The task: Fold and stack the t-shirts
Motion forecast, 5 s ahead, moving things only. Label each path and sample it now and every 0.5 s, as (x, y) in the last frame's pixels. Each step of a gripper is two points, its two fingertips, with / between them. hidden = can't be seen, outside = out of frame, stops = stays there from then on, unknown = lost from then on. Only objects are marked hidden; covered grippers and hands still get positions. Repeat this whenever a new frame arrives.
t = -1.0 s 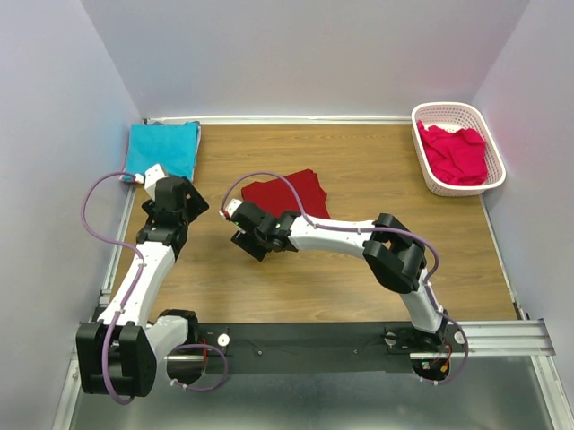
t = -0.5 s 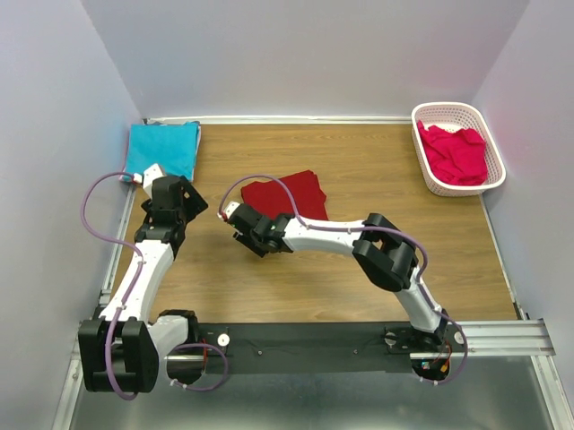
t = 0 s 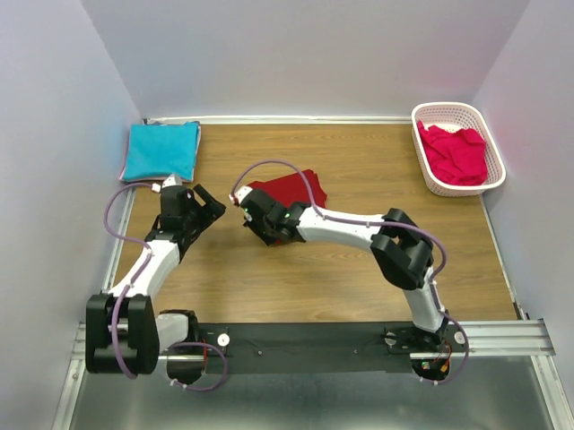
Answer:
dark red folded t-shirt: (287, 204) (286, 208) (285, 209) (284, 209) (274, 190) (246, 159) (225, 149) (212, 143) (204, 139) (199, 137) (191, 134)
robot's left gripper: (207, 220)/(224, 206) (241, 222)/(253, 207) (255, 223)/(264, 207) (260, 214)/(261, 213) (257, 191)/(257, 191) (223, 151)/(223, 151) (201, 136)/(201, 136) (193, 128)/(193, 128) (191, 121)/(191, 121) (189, 118)/(189, 118) (178, 112)/(178, 112)
robot's right gripper: (263, 235)/(263, 235) (260, 230)/(260, 230) (259, 232)/(259, 232) (258, 232)/(258, 232) (258, 237)/(271, 225) (287, 244)/(309, 229) (290, 249)/(313, 234) (286, 246)/(309, 230) (288, 248)/(311, 233) stops

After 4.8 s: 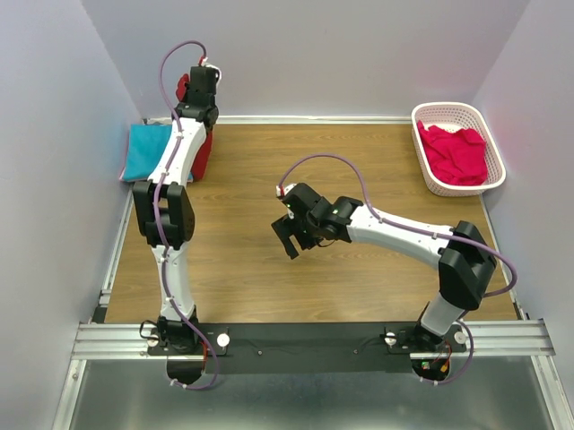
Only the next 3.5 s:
dark red folded t-shirt: (194, 134) (187, 133) (179, 134) (178, 142) (171, 142) (161, 147) stops
robot's left gripper: (182, 114)/(182, 114) (170, 113)/(170, 113) (155, 117)/(155, 117) (150, 131)/(150, 131) (141, 134)/(142, 134) (122, 128)/(144, 135) (134, 113)/(161, 115) (122, 91)/(159, 81)
robot's right gripper: (288, 252)/(311, 236) (287, 251)/(310, 236) (284, 248)/(306, 233) (285, 250)/(308, 235) (285, 250)/(308, 234) (286, 250)/(309, 235) (299, 233)/(325, 220) (394, 161)/(427, 170)

